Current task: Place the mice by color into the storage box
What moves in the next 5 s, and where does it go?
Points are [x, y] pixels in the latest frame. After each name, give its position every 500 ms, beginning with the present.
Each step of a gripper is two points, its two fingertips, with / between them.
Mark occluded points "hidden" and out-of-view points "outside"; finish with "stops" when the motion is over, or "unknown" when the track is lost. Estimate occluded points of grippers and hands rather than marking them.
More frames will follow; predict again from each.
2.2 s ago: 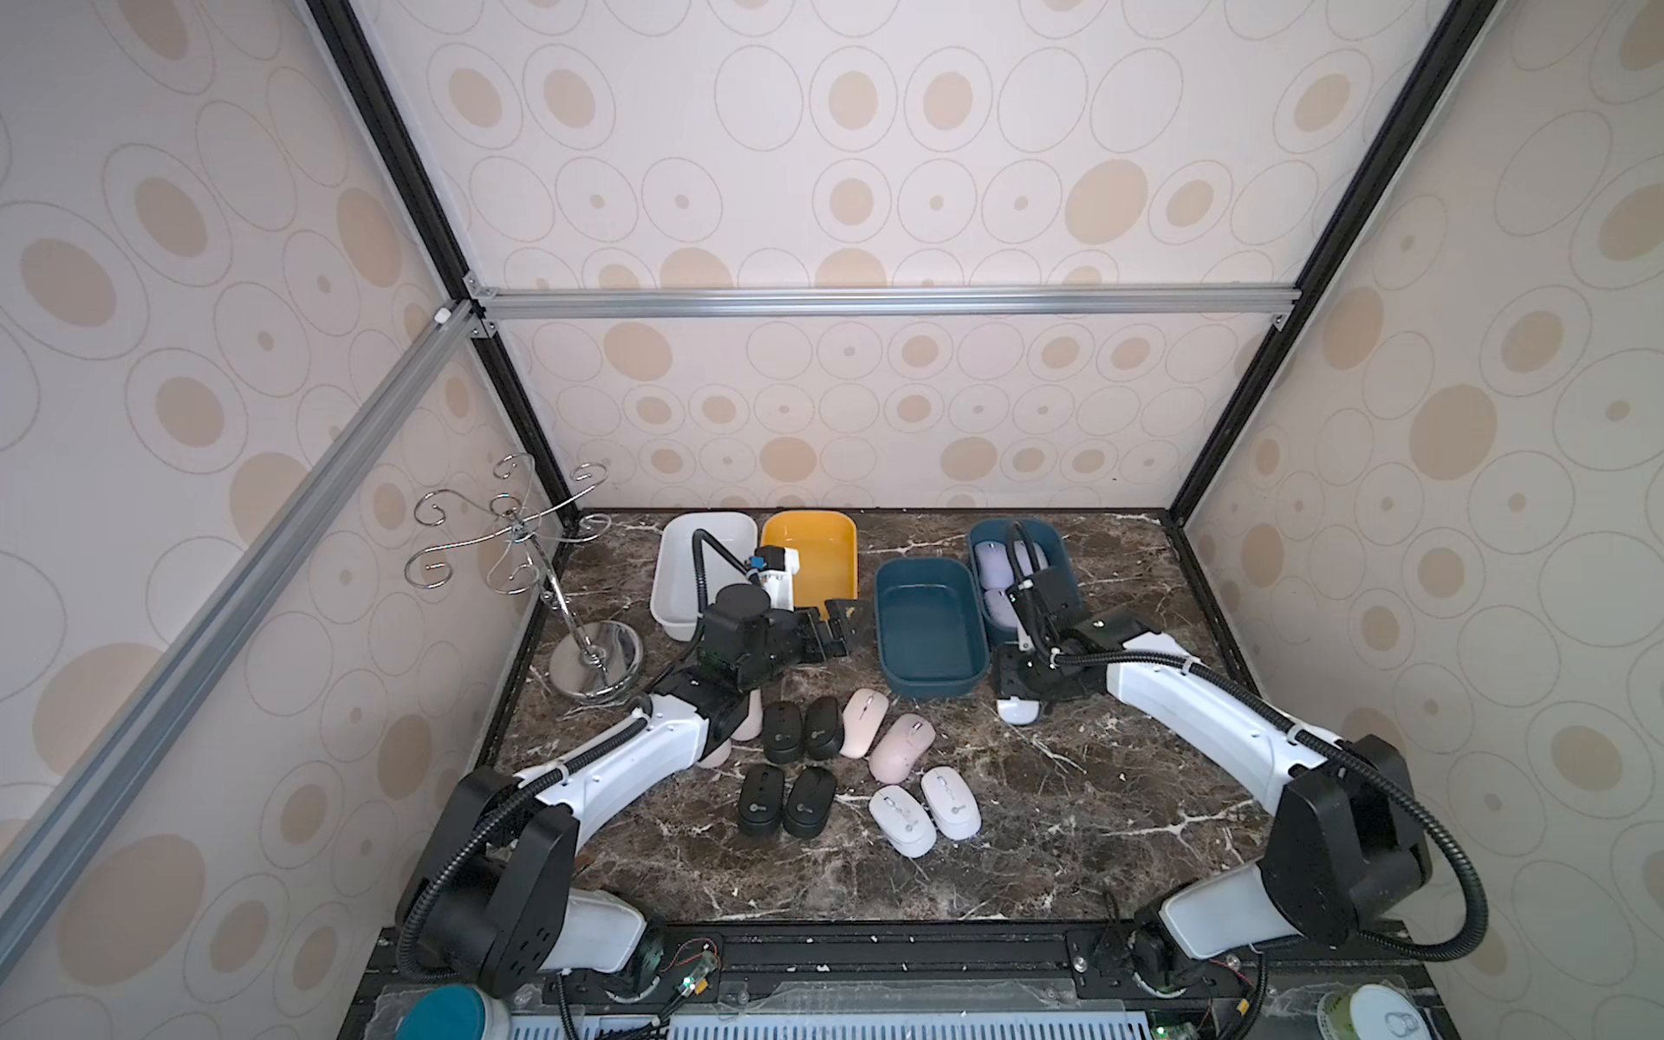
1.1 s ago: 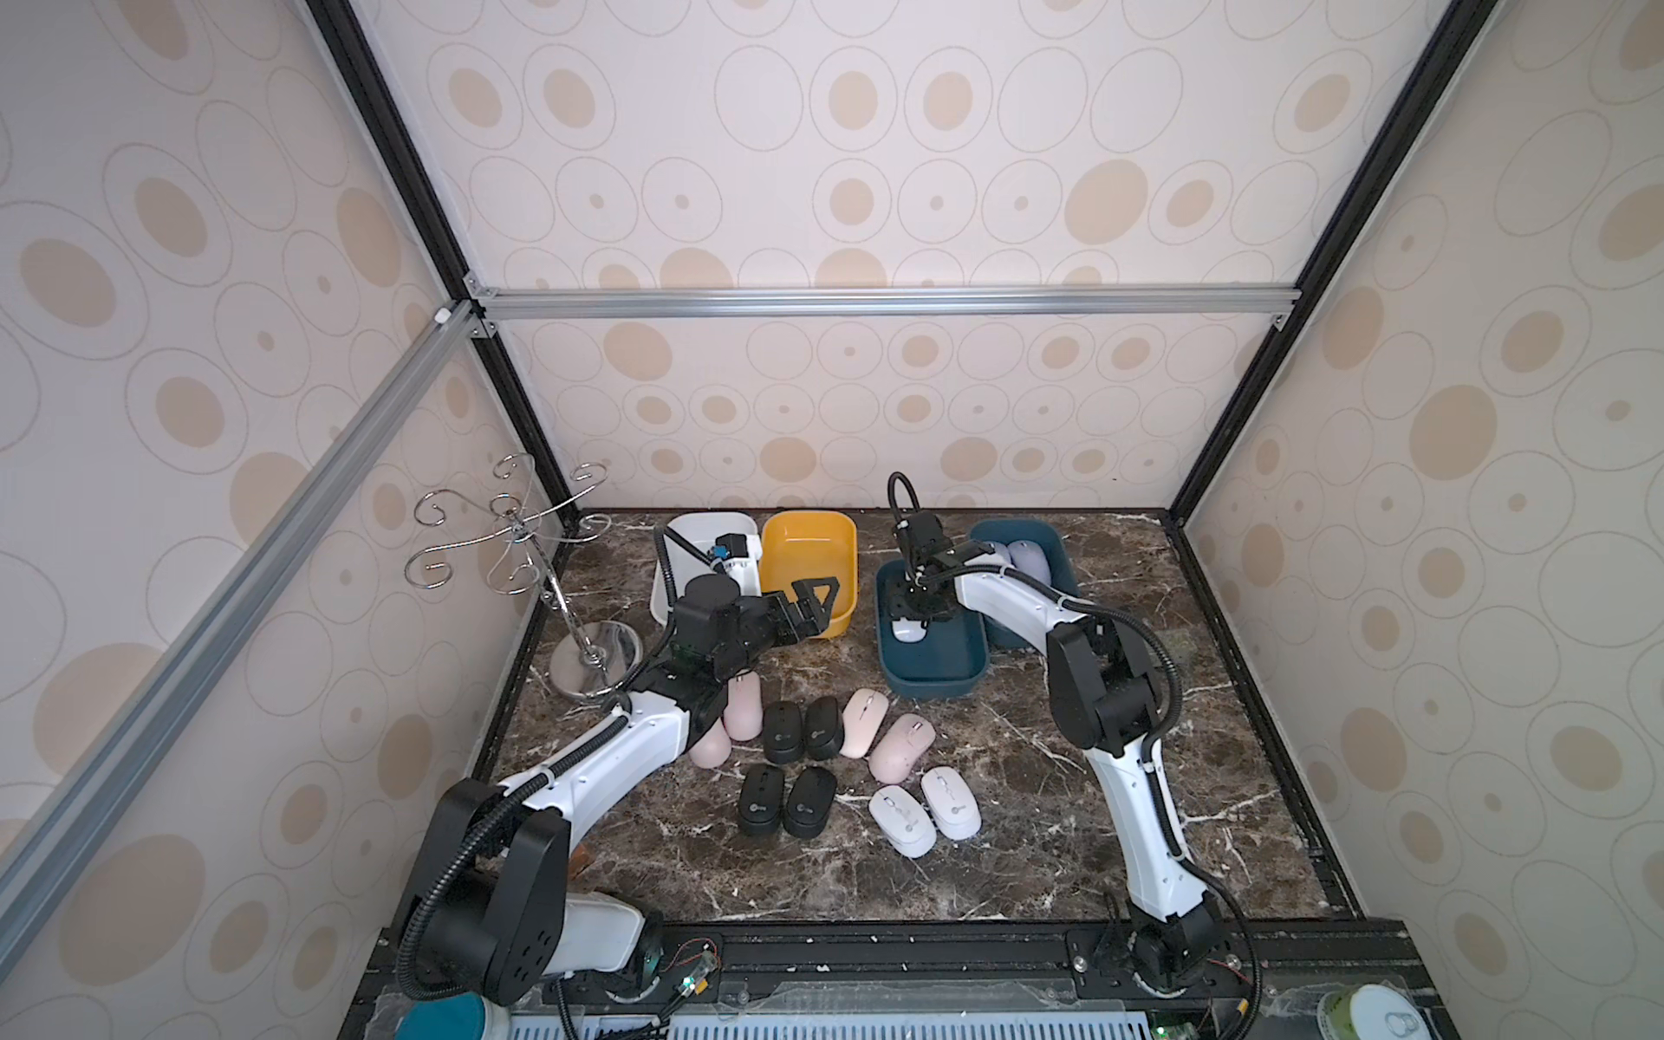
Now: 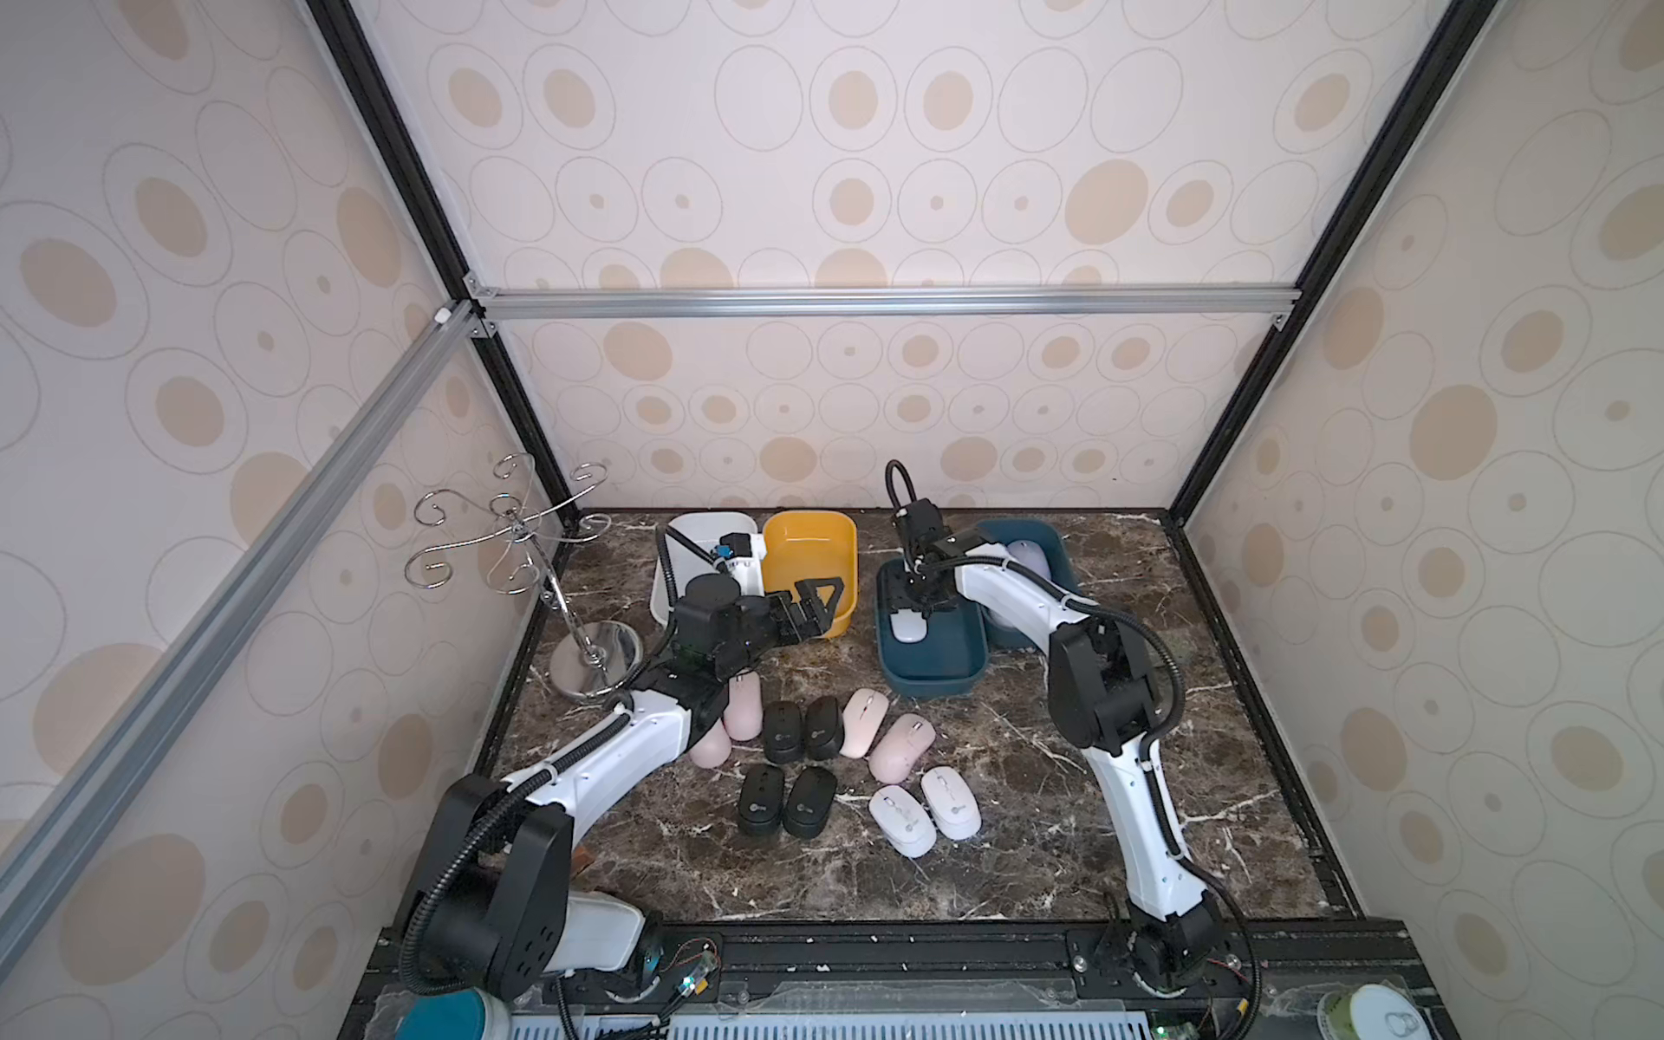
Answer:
white mouse: [952, 801] [952, 801] [952, 801] [952, 801] [952, 801] [952, 801] [955, 800] [958, 799] [962, 781] [948, 684] [935, 614]
left gripper: [845, 580]/[829, 629] [845, 580]/[829, 629] [845, 580]/[829, 629] [845, 580]/[829, 629] [854, 601]/[844, 648] [868, 632]/[866, 676] [864, 624]/[864, 670] [859, 616]/[861, 665] [855, 607]/[856, 657] [852, 592]/[845, 641] [850, 583]/[838, 633]
right gripper: [884, 603]/[931, 603] [900, 619]/[947, 618] [909, 634]/[956, 631] [918, 628]/[965, 624] [945, 667]/[991, 660] [978, 728]/[1022, 718] [961, 761]/[1007, 749] [944, 795]/[993, 780] [943, 790]/[989, 775] [932, 693]/[973, 680] [918, 622]/[957, 613]

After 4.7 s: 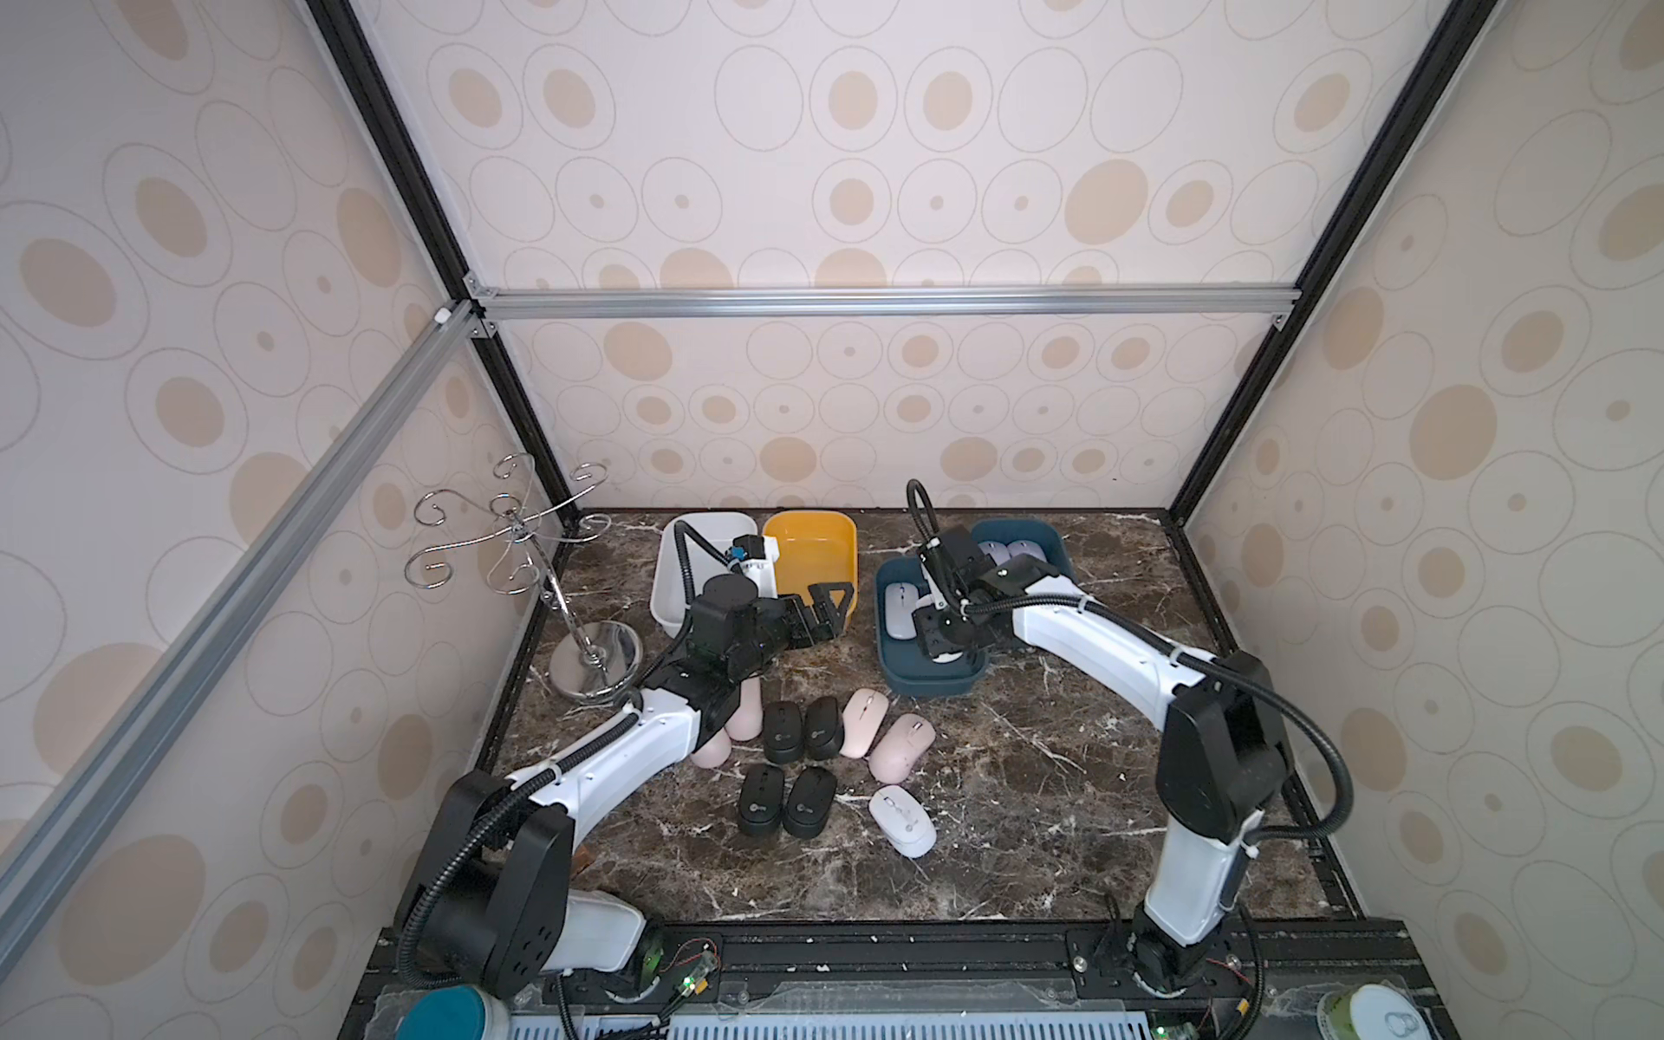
white mouse: [939, 634] [933, 601] stops
left gripper: [850, 585]/[840, 634] [850, 582]/[837, 632] [850, 582]/[837, 632] [850, 582]/[837, 632] [850, 582]/[837, 632] [850, 583]/[837, 632] [848, 584]/[835, 632] [845, 585]/[832, 632] [828, 579]/[817, 627] [806, 571]/[799, 620] [794, 567]/[788, 617]
right gripper: [923, 642]/[962, 632] [915, 608]/[954, 601] [923, 611]/[962, 603] [924, 611]/[965, 604] [925, 611]/[968, 605] [923, 629]/[968, 622] [911, 719]/[957, 706] [899, 809]/[946, 789] [894, 828]/[940, 807] [889, 829]/[936, 808] [889, 809]/[935, 789]

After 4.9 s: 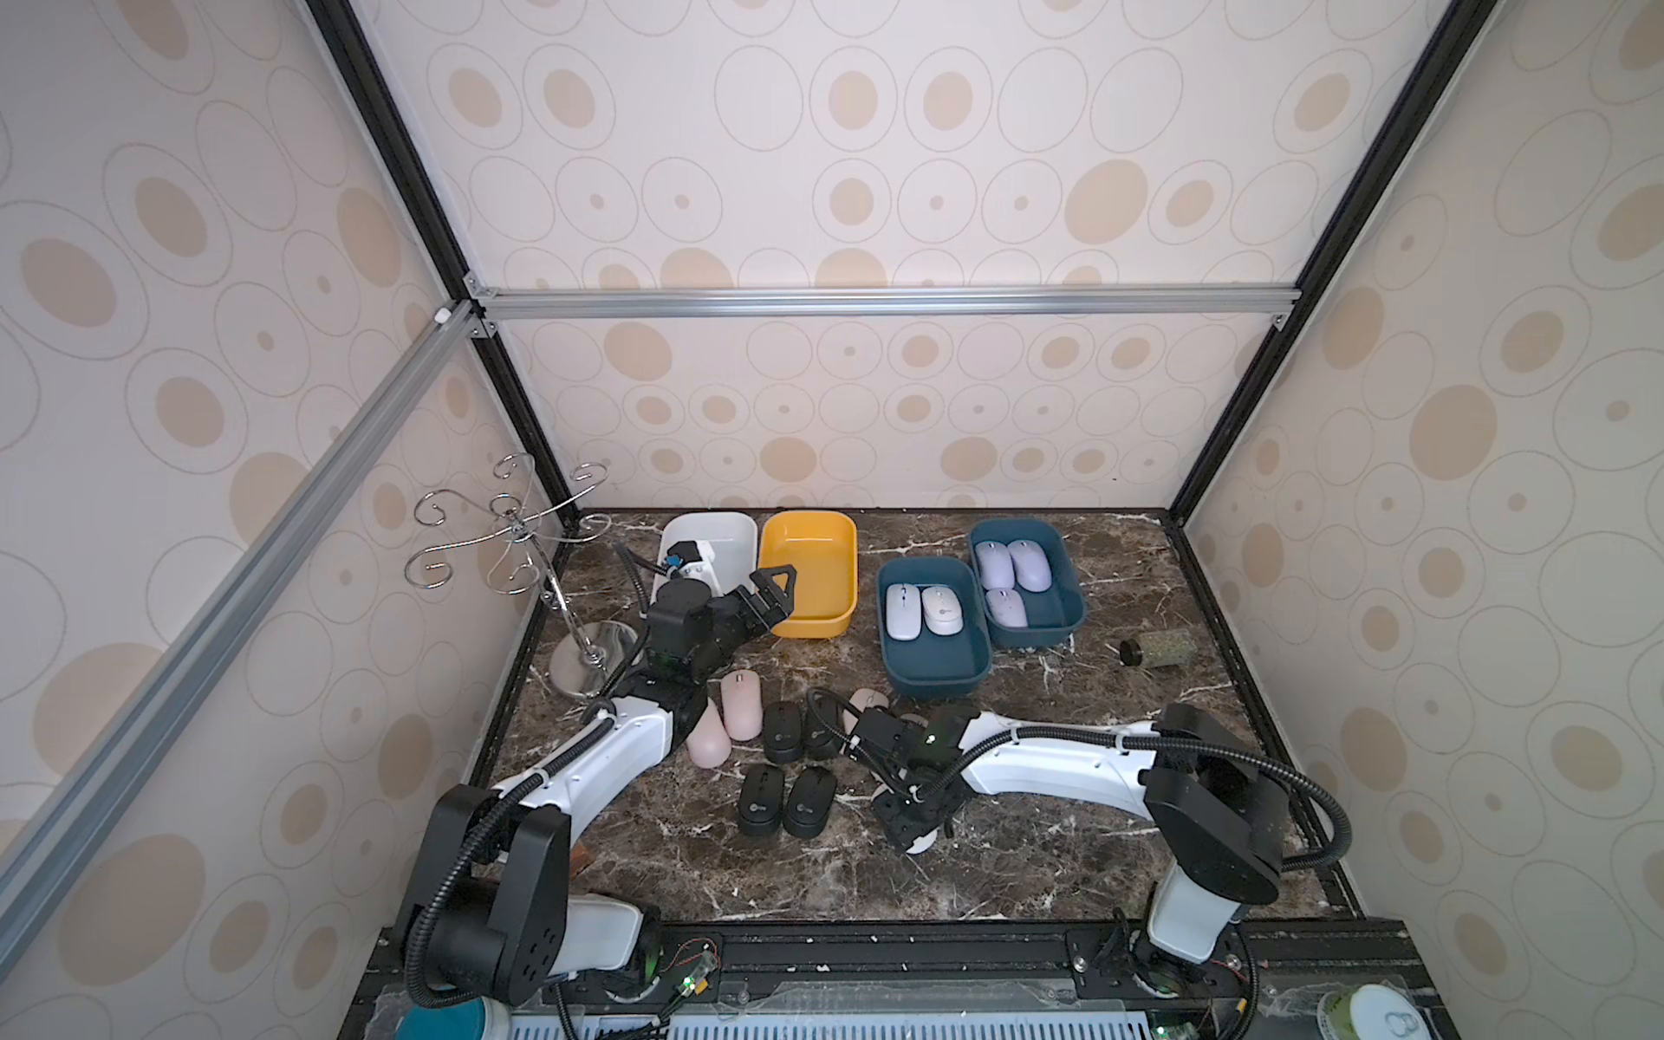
white mouse: [902, 611] [902, 611] [902, 611] [902, 611] [902, 611] [902, 611] [902, 611] [902, 610] [902, 608] hidden [900, 575]
white mouse: [941, 608] hidden hidden hidden hidden [941, 608] [941, 608] [941, 607] [939, 597] [935, 578] [933, 567]
white mouse: [907, 819] [919, 718] [925, 653] [933, 642] [950, 640] [951, 649] [952, 653] hidden hidden hidden hidden
teal storage box: [933, 624] [933, 624] [933, 624] [933, 624] [933, 625] [933, 626] [933, 627] [933, 625] [931, 616] [927, 595] [926, 582]
right gripper: [887, 829]/[933, 809] [900, 725]/[943, 711] [905, 656]/[948, 647] [914, 641]/[957, 638] [930, 638]/[973, 638] [929, 647]/[974, 647] [928, 642]/[977, 642] [920, 678]/[965, 671] [904, 698]/[944, 689] [902, 663]/[938, 658] [907, 641]/[942, 635]

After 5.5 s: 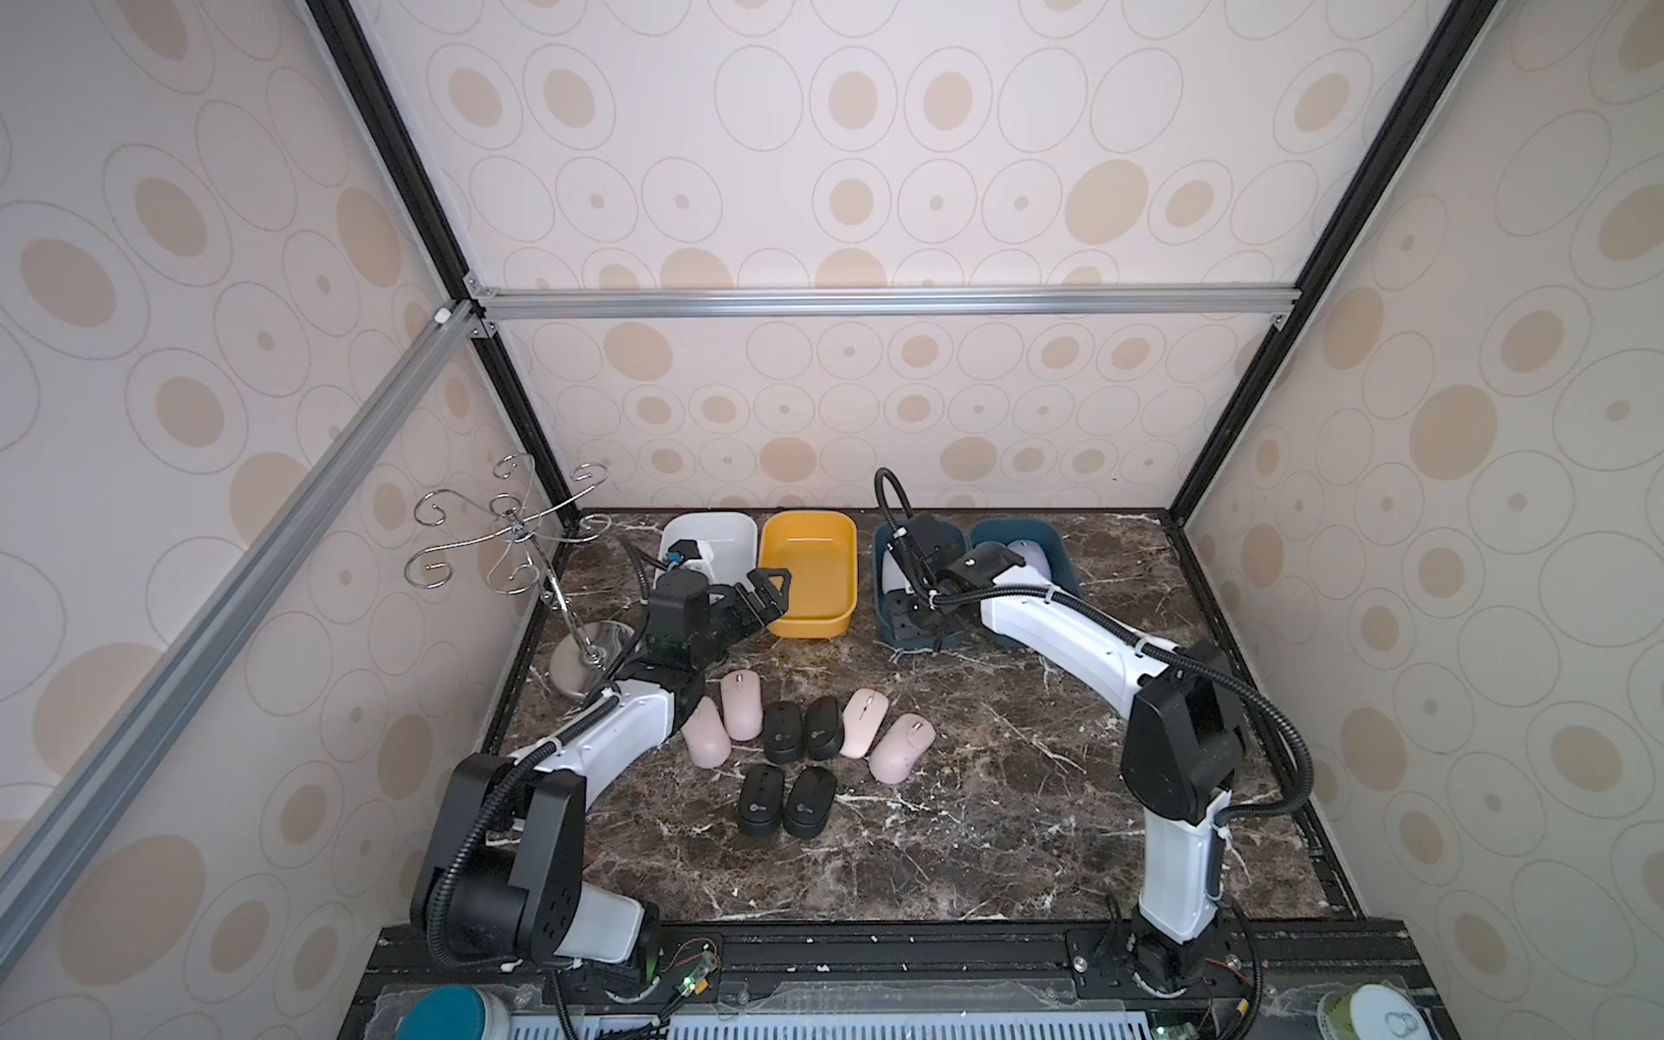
yellow storage box: [809, 572] [809, 572] [809, 574] [809, 581] [820, 611] [832, 642] [822, 629] stops
left gripper: [788, 569]/[783, 614] [775, 567]/[775, 608] [775, 567]/[775, 608] [777, 567]/[775, 608] [761, 566]/[771, 608] [744, 564]/[767, 608] [744, 564]/[769, 606] [734, 555]/[758, 600] [727, 548]/[745, 594] [721, 544]/[733, 589] [719, 542]/[726, 585]
right gripper: [900, 634]/[939, 627] [848, 617]/[885, 614] [840, 606]/[867, 606] [846, 610]/[866, 610] [860, 641]/[878, 640] [873, 673]/[892, 670] [860, 657]/[880, 655] [842, 687]/[874, 679] [820, 734]/[861, 722] [796, 780]/[844, 766] [794, 812]/[845, 797]

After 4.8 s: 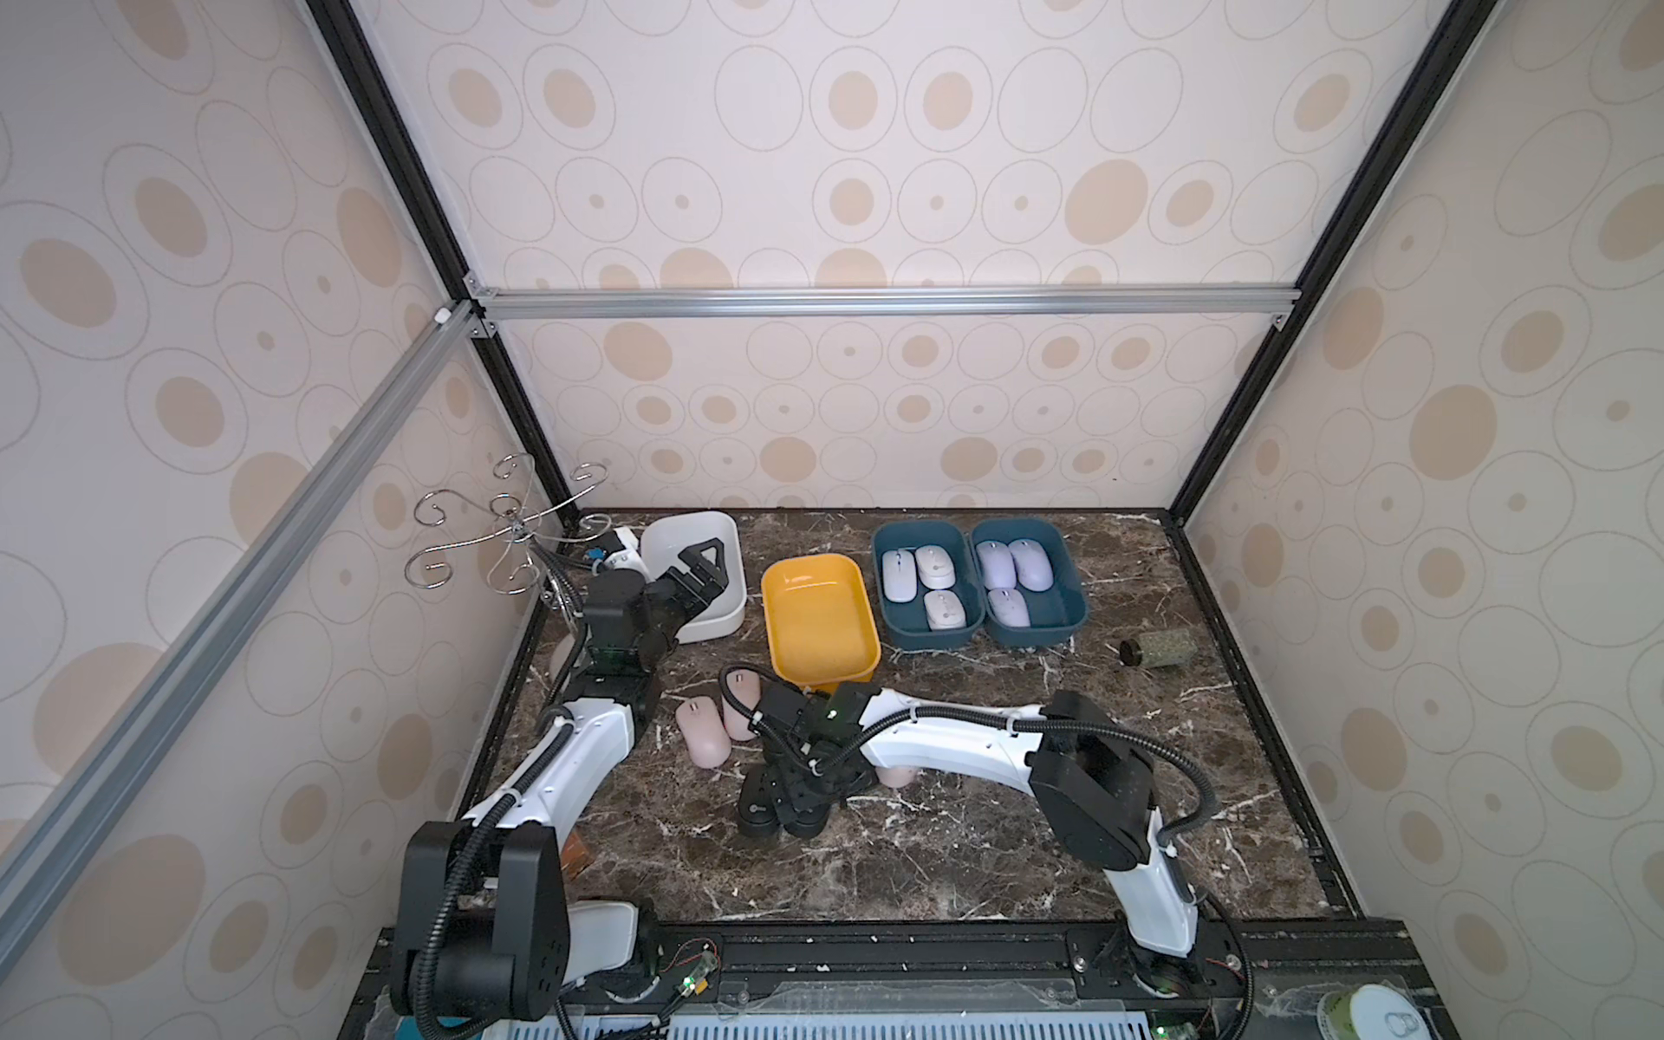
black mouse: [809, 801] [843, 803] [845, 797] [843, 786] [839, 761] [828, 705] [812, 629] [802, 612] stops
right gripper: [780, 811]/[832, 796] [819, 813]/[869, 798] [823, 808]/[871, 792] [822, 796]/[869, 780] [818, 770]/[863, 754] [807, 713]/[850, 700] [791, 637]/[833, 628] [783, 621]/[824, 614] stops

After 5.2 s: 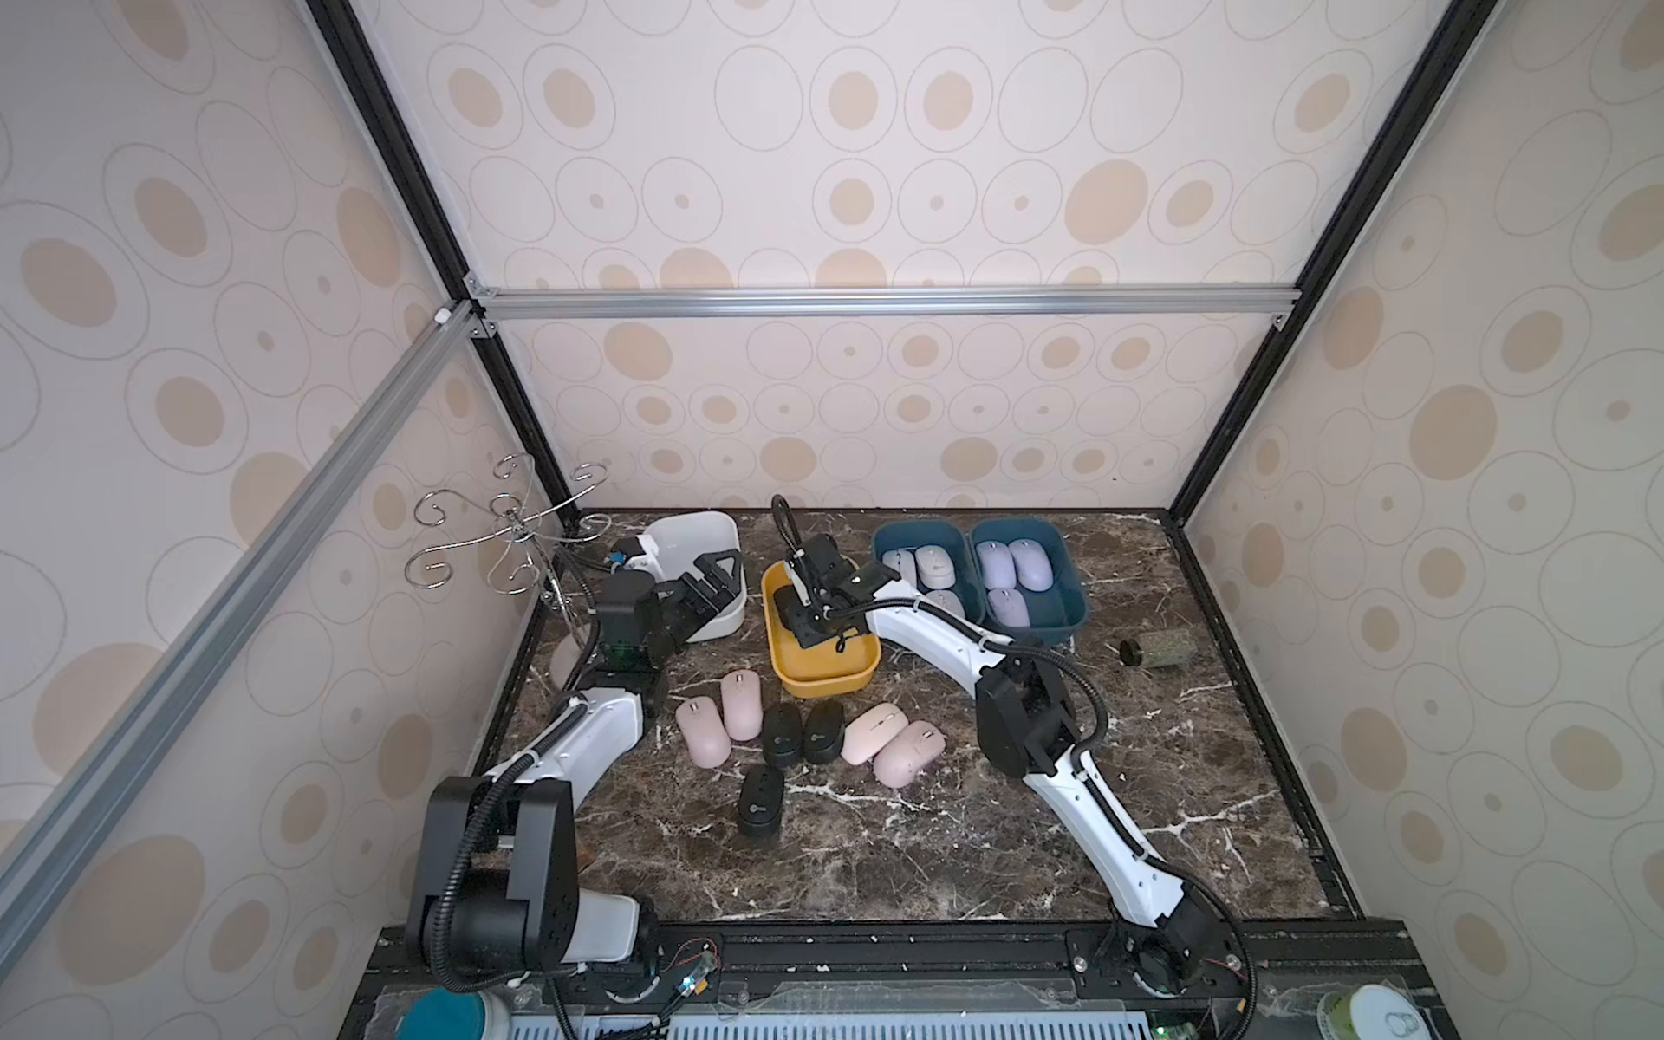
black mouse: [759, 798] [759, 798] [759, 798] [759, 798] [759, 798] [762, 803] [762, 806] [764, 804] [766, 802] [786, 743] [814, 655]
left gripper: [736, 551]/[736, 593] [737, 605]/[744, 645] [738, 659]/[752, 697] [746, 718]/[764, 755] [779, 782]/[785, 821] [748, 804]/[785, 819] [737, 813]/[802, 819] [739, 810]/[800, 816] [742, 806]/[796, 813] [762, 745]/[812, 752] [790, 658]/[840, 663]
right gripper: [783, 627]/[827, 614] [824, 648]/[858, 652] [866, 669]/[890, 690] [900, 686]/[915, 720] stops

